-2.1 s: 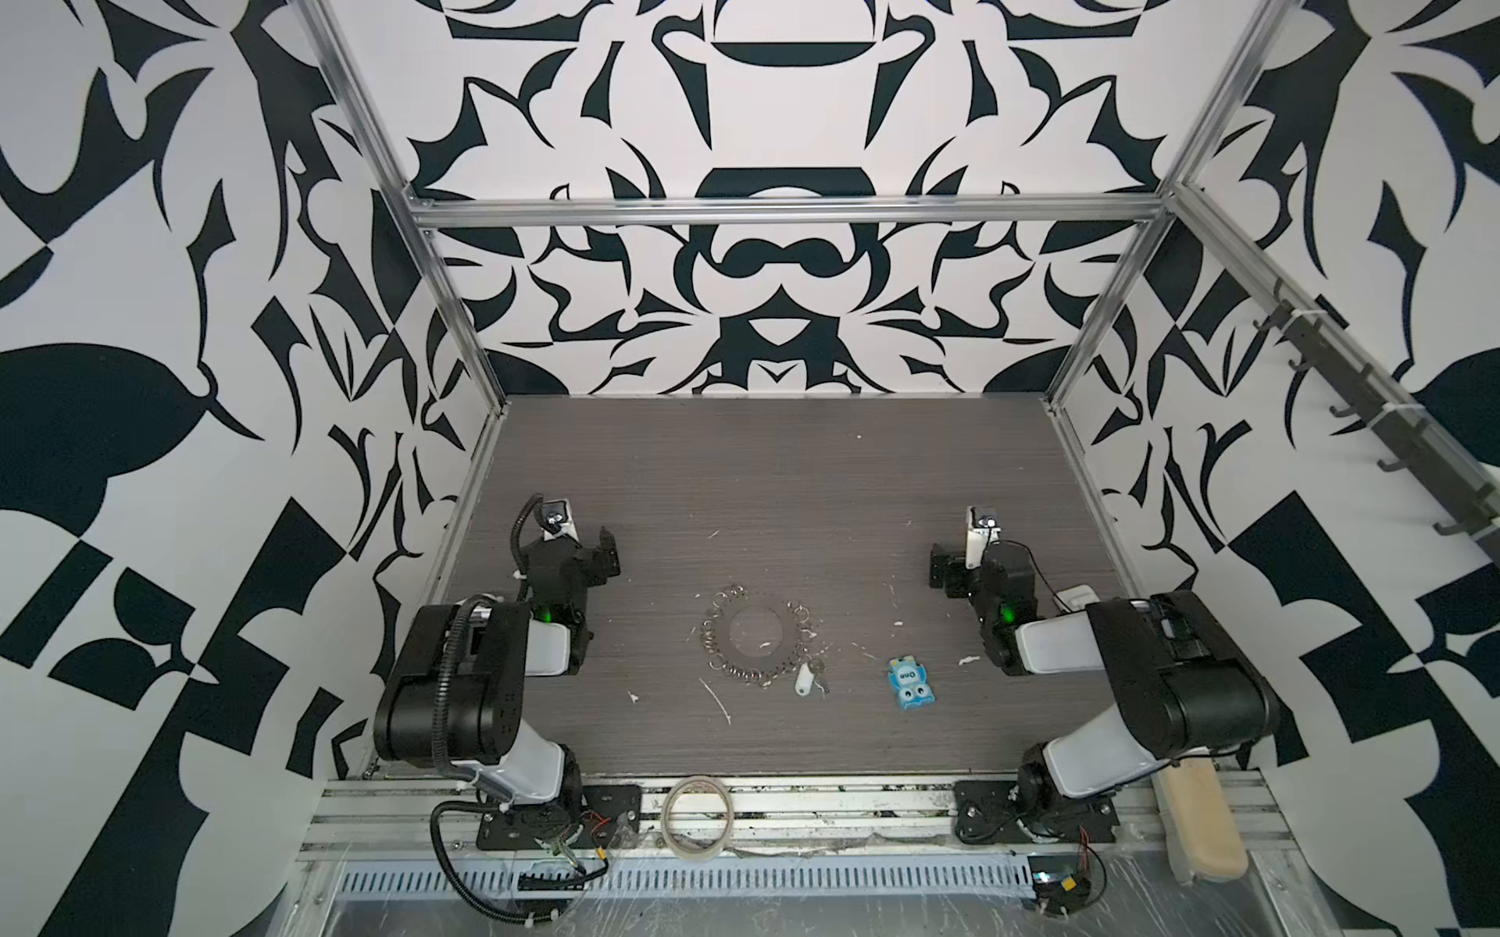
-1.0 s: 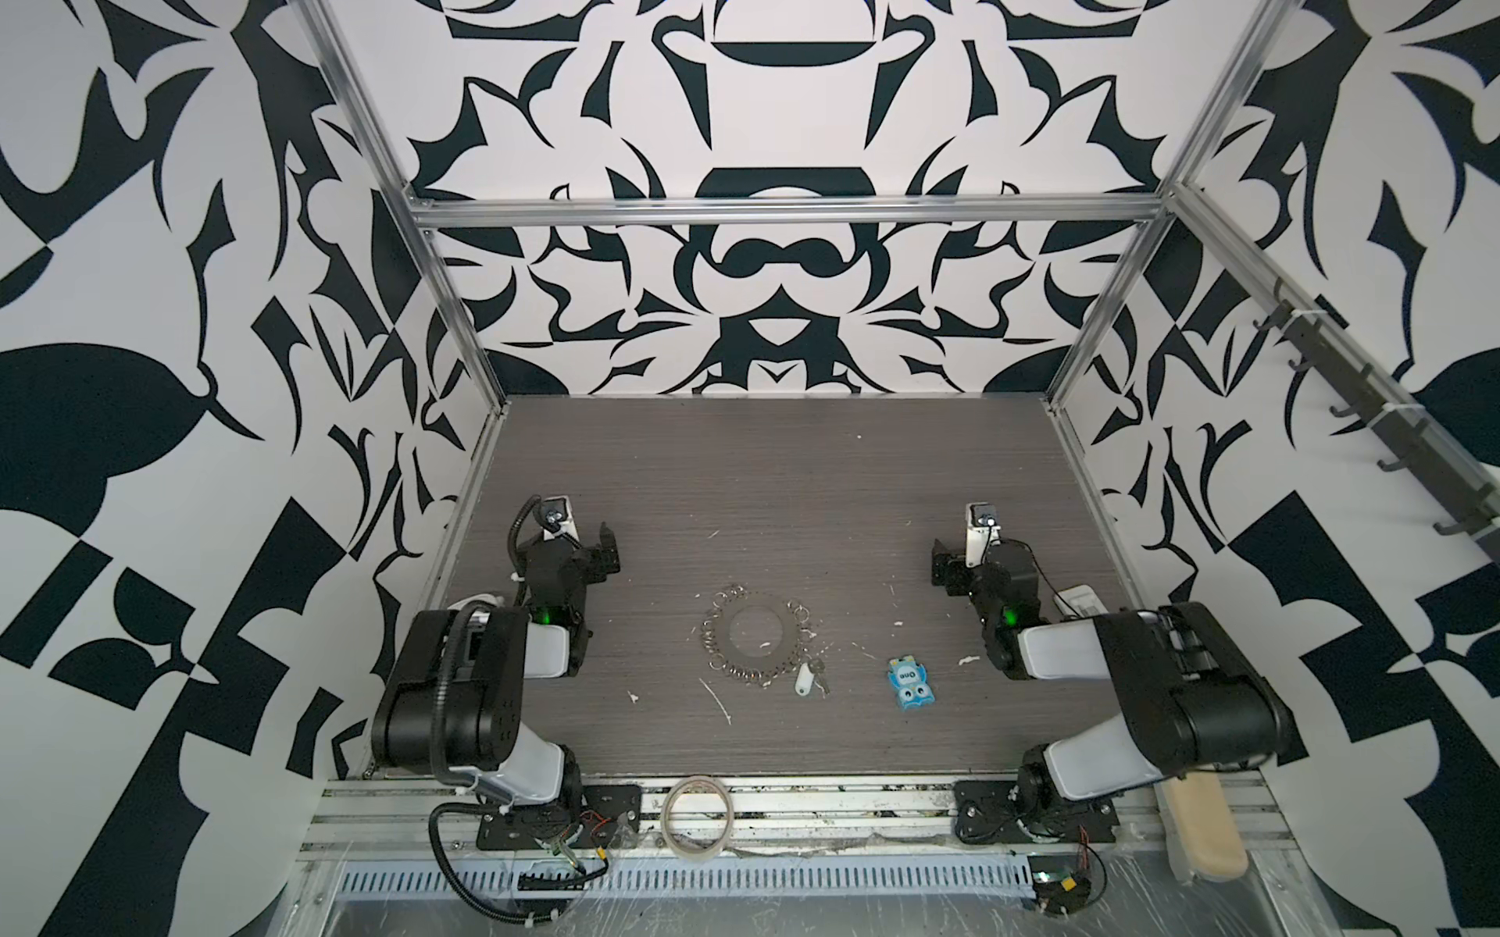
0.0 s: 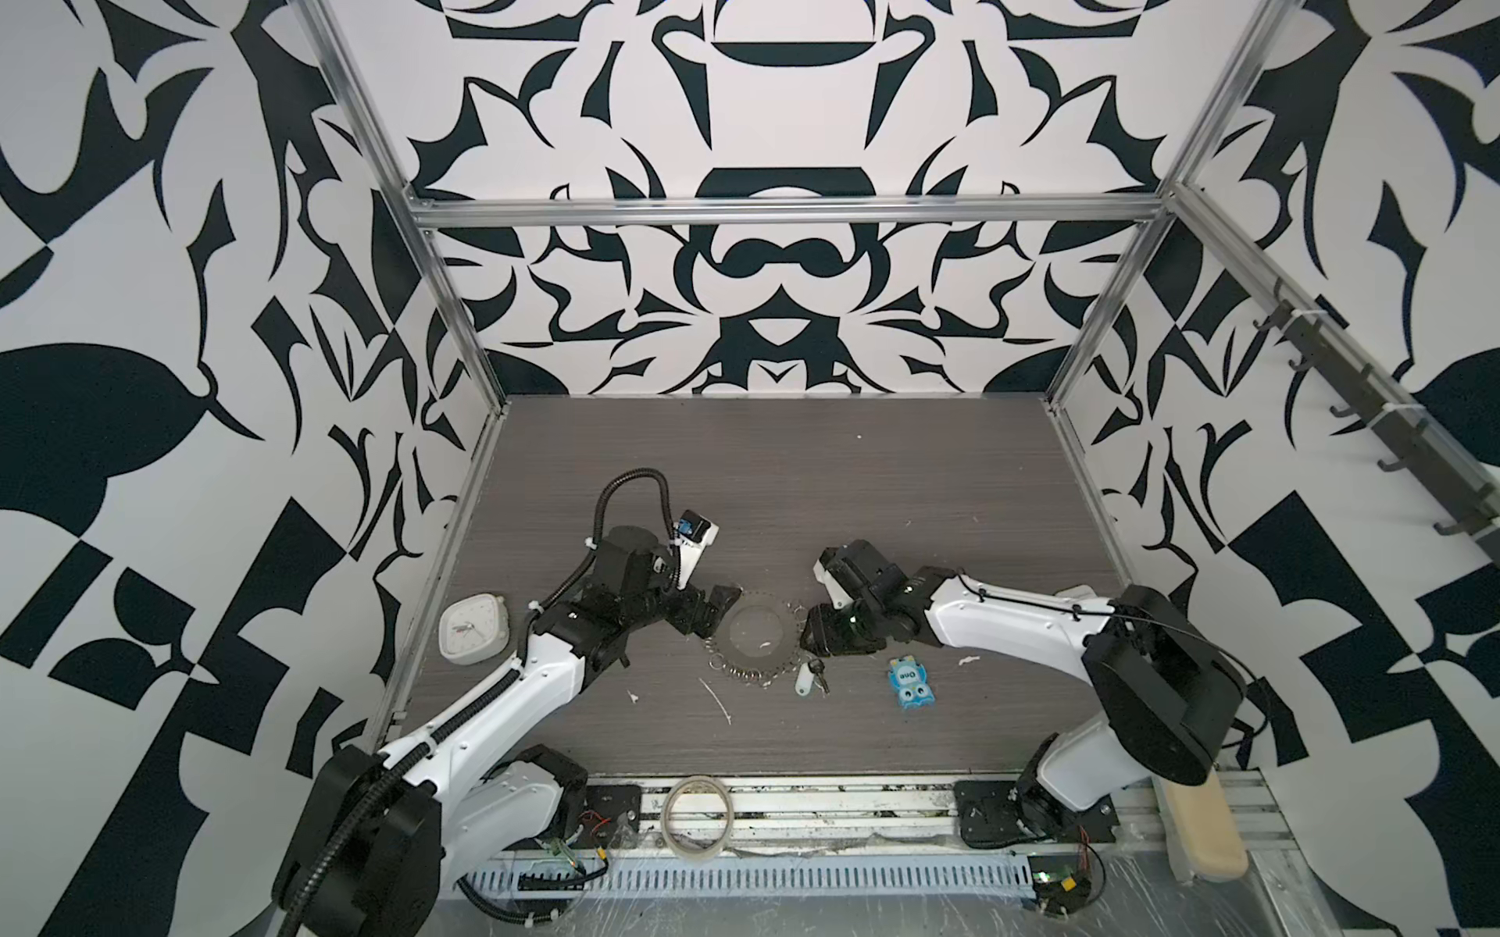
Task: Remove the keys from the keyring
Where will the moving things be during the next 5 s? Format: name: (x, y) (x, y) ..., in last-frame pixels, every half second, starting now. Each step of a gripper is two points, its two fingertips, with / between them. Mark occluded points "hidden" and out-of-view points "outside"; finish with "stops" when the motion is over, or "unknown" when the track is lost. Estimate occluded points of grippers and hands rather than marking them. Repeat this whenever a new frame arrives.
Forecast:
metal disc with small keyrings: (757, 632) (757, 632) (757, 635) (759, 618) (777, 610) (774, 582) (789, 573) (786, 578) (775, 576) stops
key with pale tag: (809, 677) (809, 677) (809, 677) (795, 632) (786, 604) (781, 585) (792, 580) (787, 577) (780, 576) stops
left gripper: (741, 590)/(724, 602) (748, 600)/(734, 607) (748, 597)/(734, 602) (760, 602)/(745, 610) (764, 585)/(753, 594) (764, 575)/(757, 587) (766, 547)/(767, 568) (772, 542)/(772, 557) (773, 545)/(773, 552) stops
right gripper: (804, 637)/(809, 649) (797, 637)/(804, 649) (802, 644)/(806, 651) (789, 606)/(794, 613) (770, 573)/(772, 577) (774, 556)/(774, 560) (779, 545)/(779, 550) (777, 541)/(777, 546) (775, 541)/(775, 546) (771, 540)/(771, 545) (776, 529)/(776, 552)

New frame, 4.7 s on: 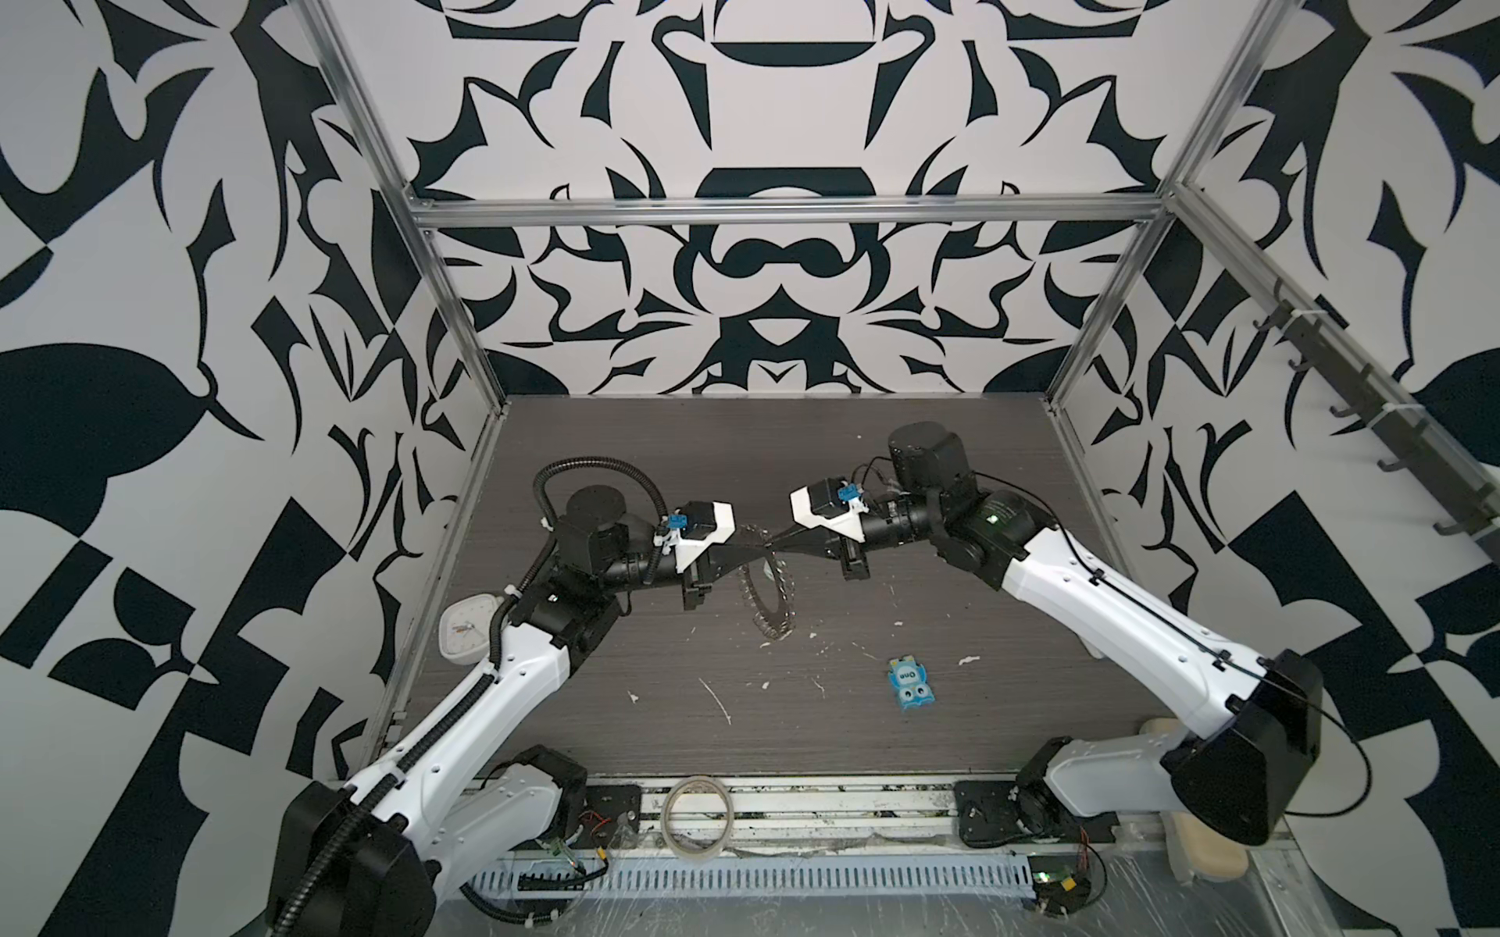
metal disc with small keyrings: (764, 581) (770, 562) (775, 550) (780, 539) stops
key with pale tag: (773, 572) (777, 561) (781, 546) (785, 532) (780, 531) (782, 529) (785, 514) stops
left gripper: (771, 546)/(771, 550) (770, 535)/(770, 540) (775, 522)/(775, 525) (780, 508)/(780, 511) stops
right gripper: (769, 539)/(769, 543) (782, 523)/(782, 553) (798, 518)/(795, 546) (813, 513)/(809, 539) (798, 517)/(792, 549) (787, 510)/(782, 548) (791, 514)/(788, 529) (792, 518)/(792, 523) stops

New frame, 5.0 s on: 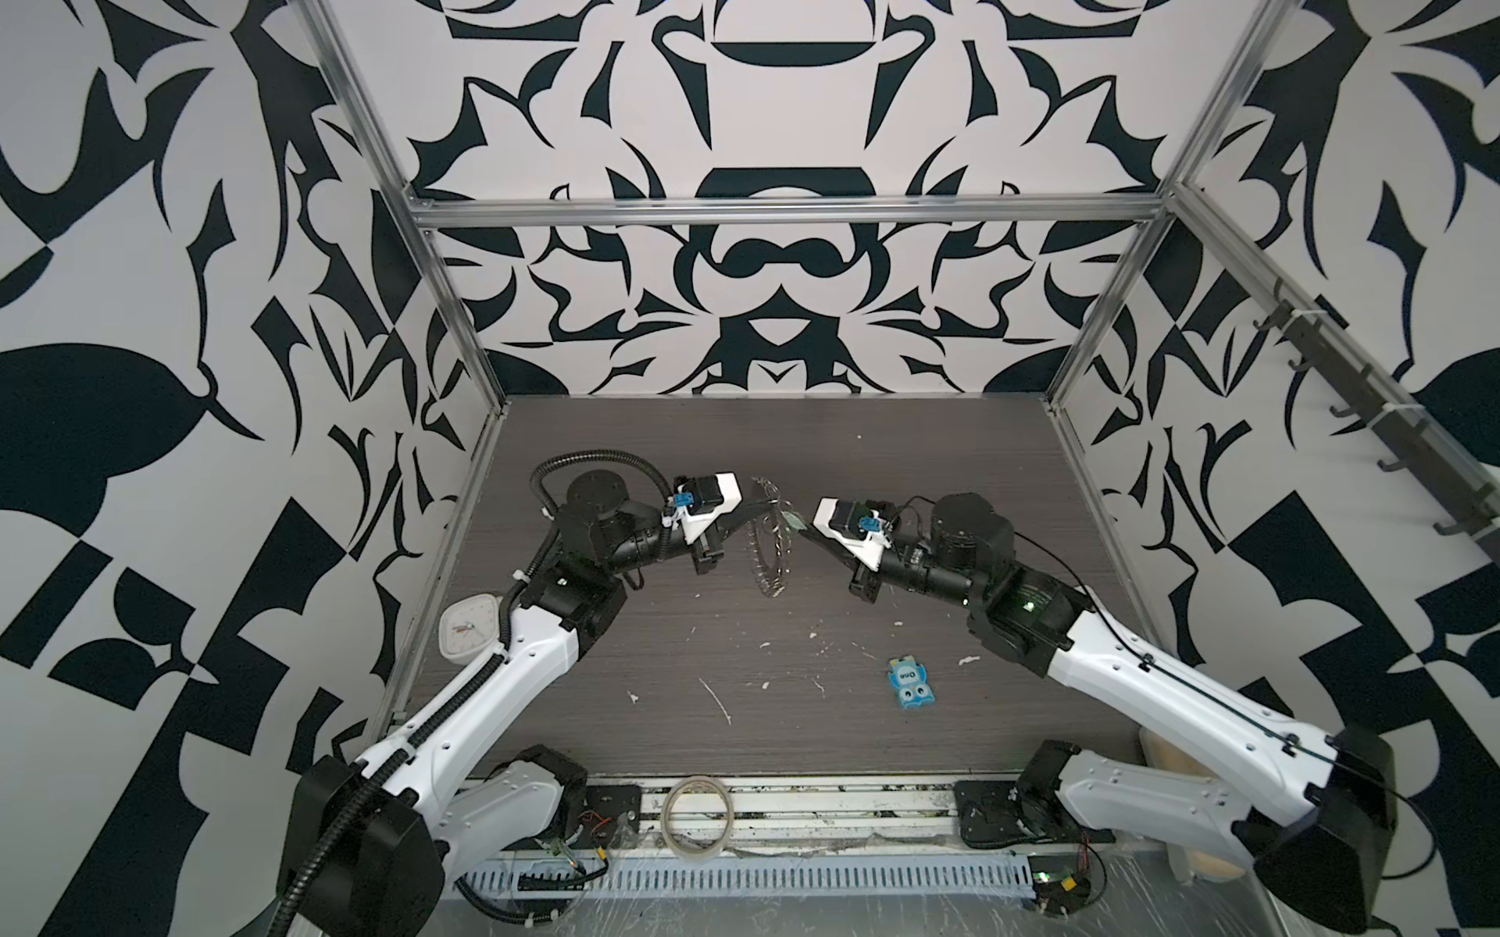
metal disc with small keyrings: (771, 536) (775, 536) (780, 532) (771, 497) (777, 492) (778, 504) (776, 518) stops
key with pale tag: (790, 518) (787, 522) (783, 525) (783, 497) (784, 486) (783, 492) (780, 502) (782, 501) stops
left gripper: (773, 499)/(773, 501) (775, 505)/(775, 507) (776, 504)/(776, 506) (771, 466)/(771, 468) (777, 462)/(777, 464) (779, 467)/(779, 470) (778, 474)/(778, 476) (777, 475)/(777, 477) (776, 477)/(776, 480) stops
right gripper: (797, 525)/(797, 529) (793, 529)/(793, 534) (785, 529)/(785, 534) (792, 558)/(783, 588) (820, 518)/(809, 550) (825, 498)/(813, 534) (796, 496)/(788, 535) (785, 491)/(781, 521) (789, 493)/(788, 504) (797, 504)/(797, 509) (791, 507)/(791, 512)

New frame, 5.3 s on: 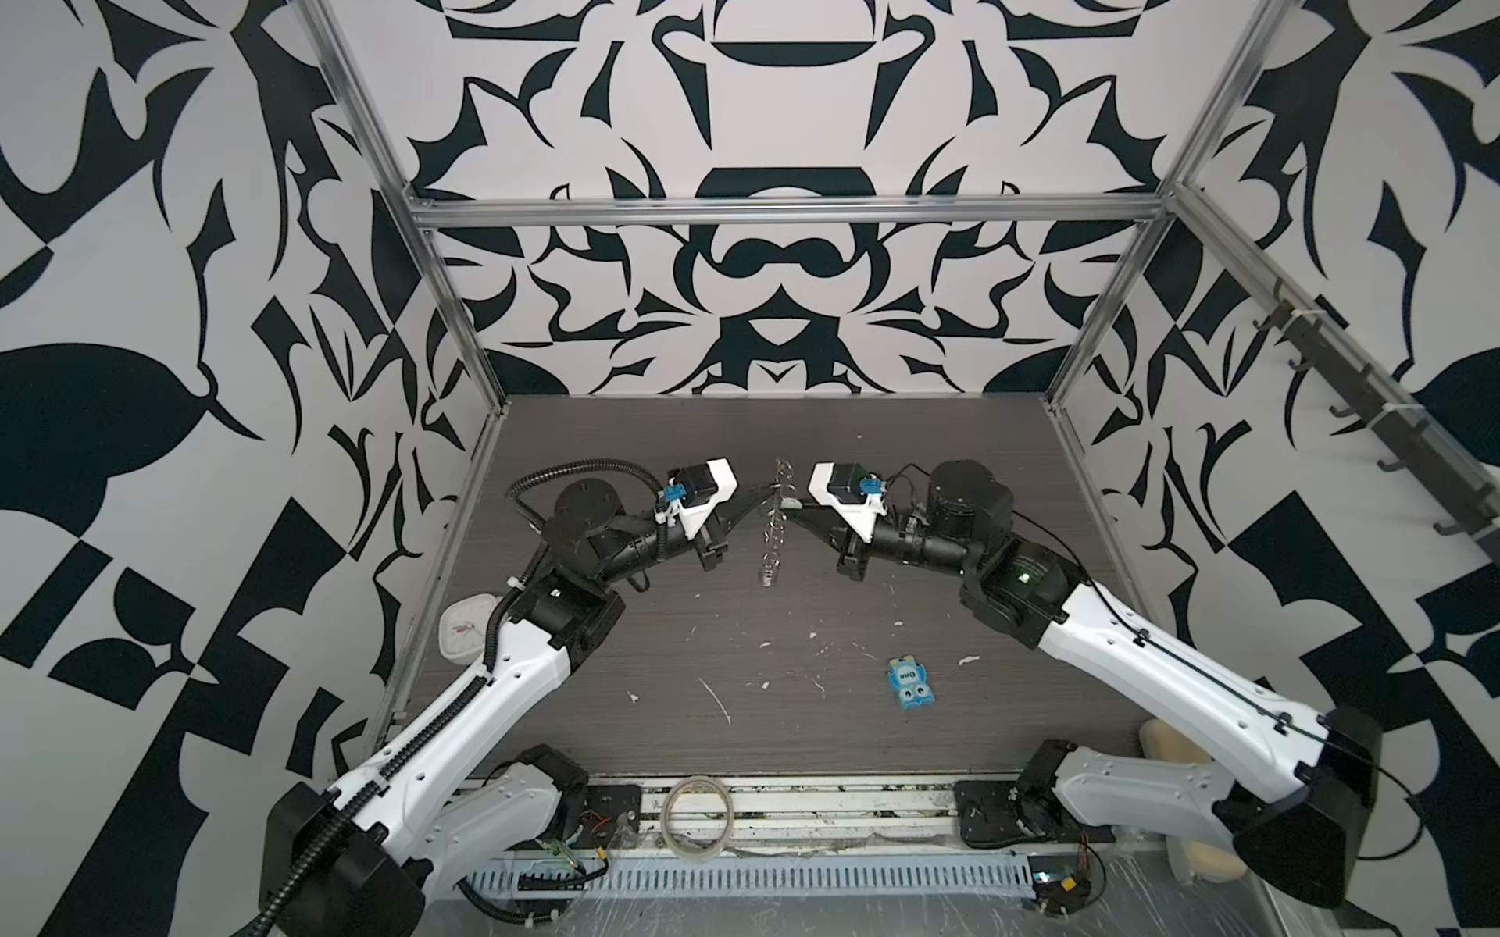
left gripper: (776, 487)/(776, 490) (773, 492)/(773, 494) (776, 492)/(776, 494) (777, 494)/(777, 496) (776, 492)/(776, 494) (784, 493)/(784, 495) (790, 502)/(790, 504) stops
right gripper: (785, 508)/(785, 513) (785, 515)/(785, 520) (785, 518)/(785, 522) (780, 520)/(780, 524) (781, 513)/(781, 518) (789, 517)/(789, 521) (802, 527)/(802, 531) (808, 526)/(809, 531) (803, 531)/(806, 536) (796, 527)/(798, 537) (789, 523)/(791, 539)

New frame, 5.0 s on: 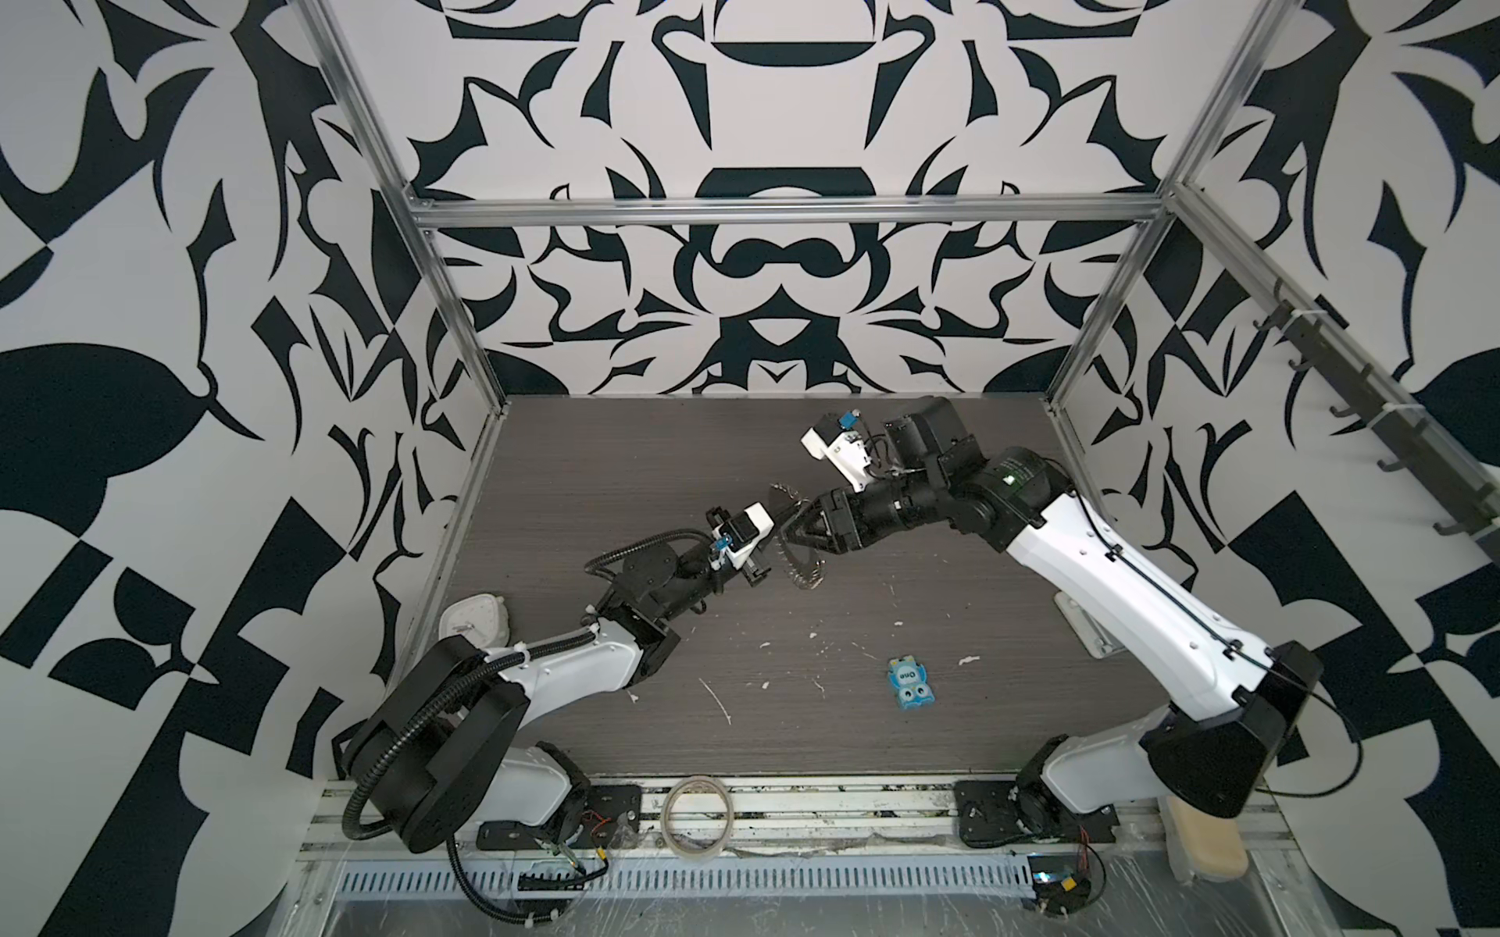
right gripper: (787, 522)/(790, 539) (811, 527)/(809, 539) (865, 476)/(851, 520) (842, 454)/(833, 491) (825, 454)/(818, 489) (811, 466)/(806, 499) stops

